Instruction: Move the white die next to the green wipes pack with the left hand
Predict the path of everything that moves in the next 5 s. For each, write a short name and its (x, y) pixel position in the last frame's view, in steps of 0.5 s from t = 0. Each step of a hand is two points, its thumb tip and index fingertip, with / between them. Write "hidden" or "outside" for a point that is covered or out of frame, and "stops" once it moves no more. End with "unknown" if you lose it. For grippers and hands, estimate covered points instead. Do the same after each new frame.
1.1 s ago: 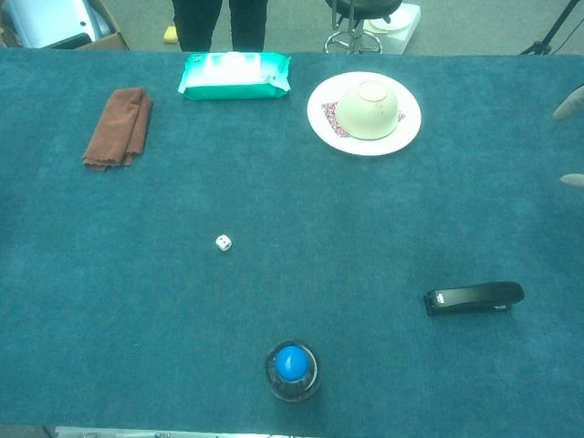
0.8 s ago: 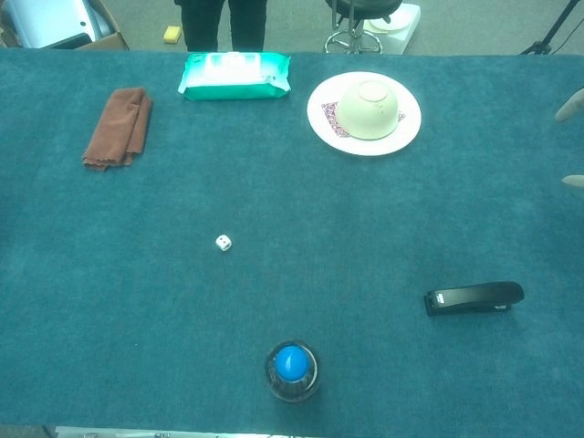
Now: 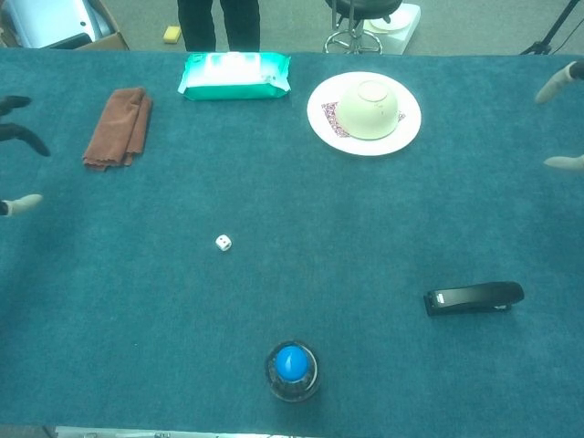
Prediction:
left robot hand: (41, 197)/(48, 154) (116, 213)/(130, 173) (150, 217)/(163, 183) (177, 244)/(194, 213) (198, 247)/(217, 217) (207, 255)/(228, 227) (213, 251)/(233, 224) (216, 252)/(236, 227) (221, 255)/(239, 232) (223, 257)/(239, 235) (222, 256)/(235, 238)
right robot hand: (545, 162)/(537, 101) (506, 150)/(494, 91) (506, 151)/(492, 94) (505, 146)/(491, 88) (508, 141)/(495, 84) (513, 138)/(501, 82) (516, 139)/(506, 80) (519, 141)/(508, 83) (524, 140)/(514, 83) (527, 141)/(518, 84) (528, 144)/(518, 86)

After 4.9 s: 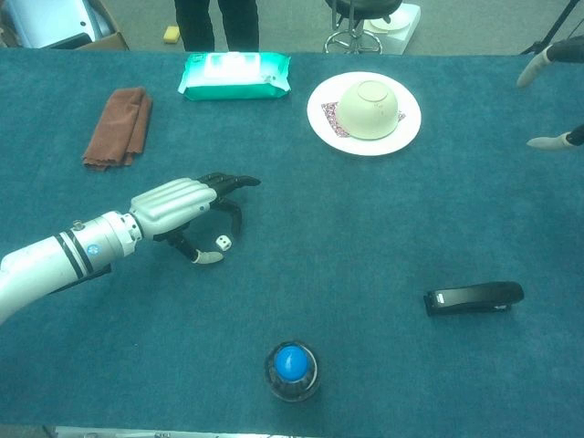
white die: (224, 243) (224, 243) (221, 243) (217, 236) (201, 209) (152, 161) (118, 140) (146, 101) (248, 107) (249, 102) (249, 102)
left robot hand: (222, 256)/(235, 238) (224, 253)/(234, 235) (224, 253)/(227, 235) (220, 246)/(223, 230) (205, 219)/(205, 204) (159, 171)/(156, 154) (128, 151)/(121, 132) (94, 88)/(97, 22) (106, 131)/(114, 76) (96, 141)/(102, 91) (62, 148)/(67, 103)
right robot hand: (527, 143)/(518, 86) (528, 145)/(519, 88) (529, 145)/(520, 89) (529, 145)/(520, 88) (529, 145)/(520, 88) (525, 150)/(516, 95) (524, 153)/(515, 98) (526, 156)/(517, 101) (526, 157)/(518, 101) (529, 154)/(522, 97) (537, 150)/(530, 92)

